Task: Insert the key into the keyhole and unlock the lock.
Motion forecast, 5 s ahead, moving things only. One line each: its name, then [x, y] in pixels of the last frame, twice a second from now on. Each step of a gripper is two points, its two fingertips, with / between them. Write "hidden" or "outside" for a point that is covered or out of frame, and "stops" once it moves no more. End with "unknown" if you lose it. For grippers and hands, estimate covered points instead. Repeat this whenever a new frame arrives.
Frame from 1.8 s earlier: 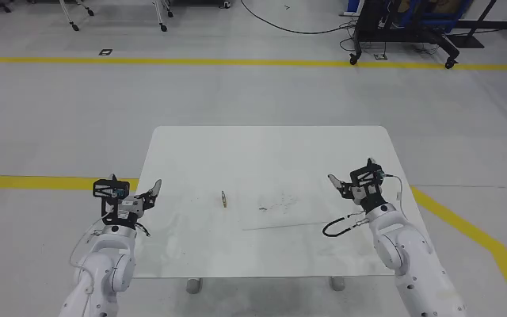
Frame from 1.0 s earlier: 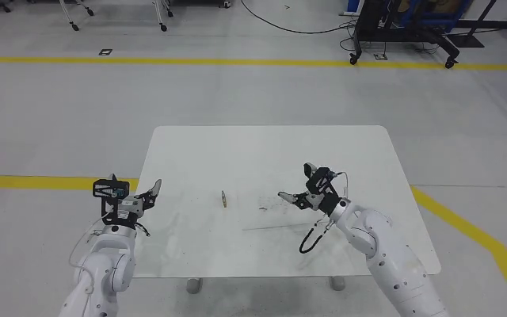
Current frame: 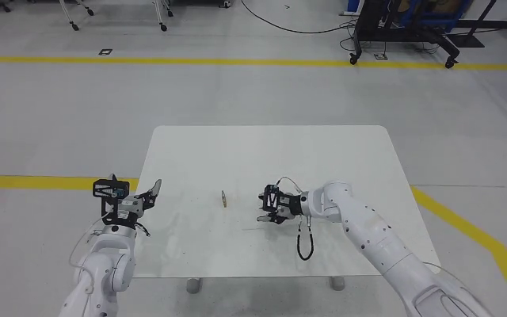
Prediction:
small silver key: [263, 209] hidden hidden hidden hidden hidden hidden [279, 198] [274, 194] [267, 182] [260, 182]
robot's left gripper: [115, 176]/[166, 182] [115, 176]/[166, 182] [115, 176]/[166, 182] [115, 176]/[166, 182] [152, 169]/[200, 189] [218, 163]/[253, 196] [235, 162]/[263, 196] [216, 151]/[252, 183] [224, 163]/[253, 187] [219, 157]/[232, 166] [238, 171]/[243, 172]
robot's right gripper: [258, 223]/[261, 197] [259, 213]/[260, 204] [260, 207]/[260, 207] [259, 203]/[259, 202] [261, 201]/[261, 201] [273, 205]/[273, 204] [275, 202]/[275, 202] [278, 198]/[278, 197] [273, 189]/[273, 189] [267, 175]/[267, 175] [259, 175]/[259, 175]

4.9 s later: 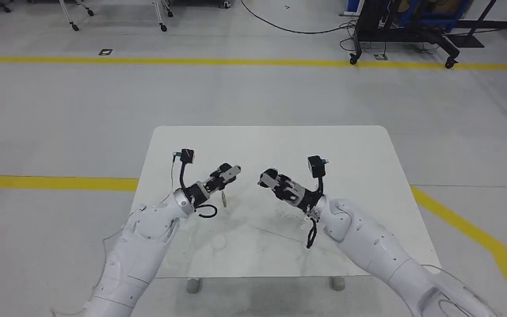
small silver key: [261, 182] [260, 181] [258, 181] [257, 180] [257, 180] [256, 179] [255, 177] [254, 174] [255, 180] [258, 190] [263, 203]
robot's left gripper: [233, 169]/[238, 168] [251, 177]/[254, 178] [255, 180]/[257, 181] [256, 180]/[256, 180] [252, 177]/[253, 177] [252, 179]/[256, 180] [255, 180]/[255, 180] [252, 177]/[252, 177] [250, 176]/[250, 176] [261, 206]/[261, 206] [262, 207]/[262, 207]
robot's right gripper: [260, 175]/[260, 175] [257, 174]/[257, 174] [256, 173]/[256, 173] [256, 174]/[256, 174] [255, 175]/[255, 175] [256, 174]/[256, 174] [252, 174]/[253, 174] [256, 178]/[257, 170] [259, 184]/[262, 172] [271, 200]/[271, 190] [265, 210]/[265, 205]

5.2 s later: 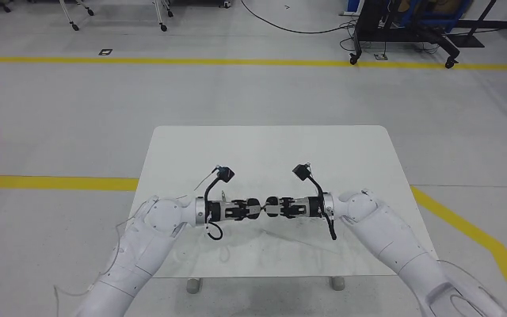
small silver key: [265, 208] [265, 208] [268, 202] [289, 174] [289, 174] [289, 174] [289, 174] [289, 174] [289, 174] [286, 174] [273, 173]
brass padlock: [224, 199] [224, 199] [224, 199] [224, 199] [224, 199] hidden [225, 199] [228, 196] [235, 189] [237, 179] [228, 179]
robot's left gripper: [262, 209]/[263, 209] [261, 206]/[261, 206] [254, 200]/[262, 205] [239, 172]/[243, 187] [219, 162]/[242, 184] [209, 179]/[243, 200] [217, 189]/[235, 200] [227, 195]/[227, 195] [239, 178]/[239, 178] [238, 170]/[239, 170] [230, 170]/[230, 169]
robot's right gripper: [264, 210]/[264, 207] [264, 211]/[264, 211] [268, 204]/[268, 204] [289, 177]/[289, 177] [289, 177]/[289, 177] [289, 177]/[289, 177] [289, 177]/[289, 177] [289, 177]/[289, 177] [289, 177]/[289, 177] [288, 177]/[288, 177] [273, 174]/[273, 174]

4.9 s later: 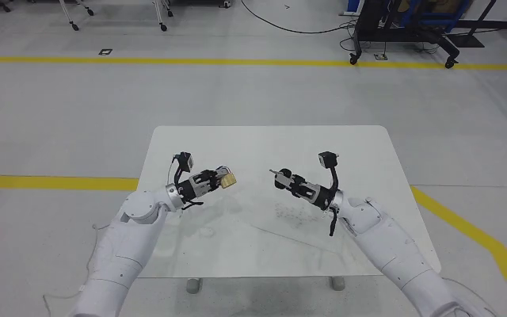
small silver key: [275, 173] [268, 173] [262, 172] [257, 172] [252, 172] [250, 172] [247, 173] stops
brass padlock: [227, 178] [233, 181] [235, 175] [238, 169] [240, 165] [239, 164] [238, 164] [238, 164] [241, 166] stops
robot's left gripper: [230, 170]/[230, 169] [236, 173]/[236, 173] [230, 163]/[230, 163] [243, 162]/[243, 161] [240, 158]/[240, 157] [240, 156]/[239, 156] [237, 154]/[237, 154] [240, 157]/[240, 157] [245, 161]/[245, 160] [242, 159]/[242, 159] [246, 165]/[246, 164]
robot's right gripper: [274, 175]/[274, 175] [267, 176]/[267, 176] [263, 179]/[263, 179] [252, 173]/[252, 173] [250, 174]/[250, 174] [246, 174]/[246, 174] [244, 173]/[244, 173] [244, 173]/[244, 173] [244, 173]/[244, 173] [242, 164]/[252, 180] [260, 160]/[256, 170]

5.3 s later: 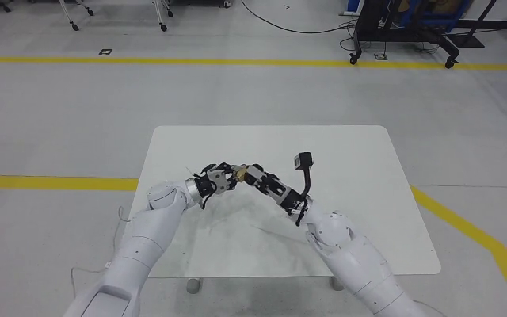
small silver key: [246, 176] [245, 173] [238, 165] [240, 167] [240, 168] [241, 168] [242, 169] [242, 170] [242, 172] [248, 183] [256, 197]
brass padlock: [241, 173] [239, 170] [234, 158] [234, 160] [234, 161] [235, 161] [237, 162] [236, 162] [235, 164] [244, 175] [256, 189]
robot's left gripper: [248, 166]/[248, 166] [248, 164]/[248, 164] [236, 151]/[236, 150] [236, 153]/[236, 152] [236, 153]/[236, 153] [238, 154]/[238, 153] [240, 155]/[240, 154] [240, 154]/[240, 154] [238, 154]/[238, 153] [259, 174]/[259, 174] [268, 195]/[268, 195]
robot's right gripper: [247, 166]/[247, 169] [246, 163]/[246, 163] [253, 162]/[258, 170] [253, 163]/[249, 184] [244, 162]/[239, 178] [242, 166]/[240, 171] [241, 167]/[241, 167] [243, 163]/[243, 163] [261, 145]/[248, 169] [338, 127]/[315, 153] [337, 127]/[315, 153]

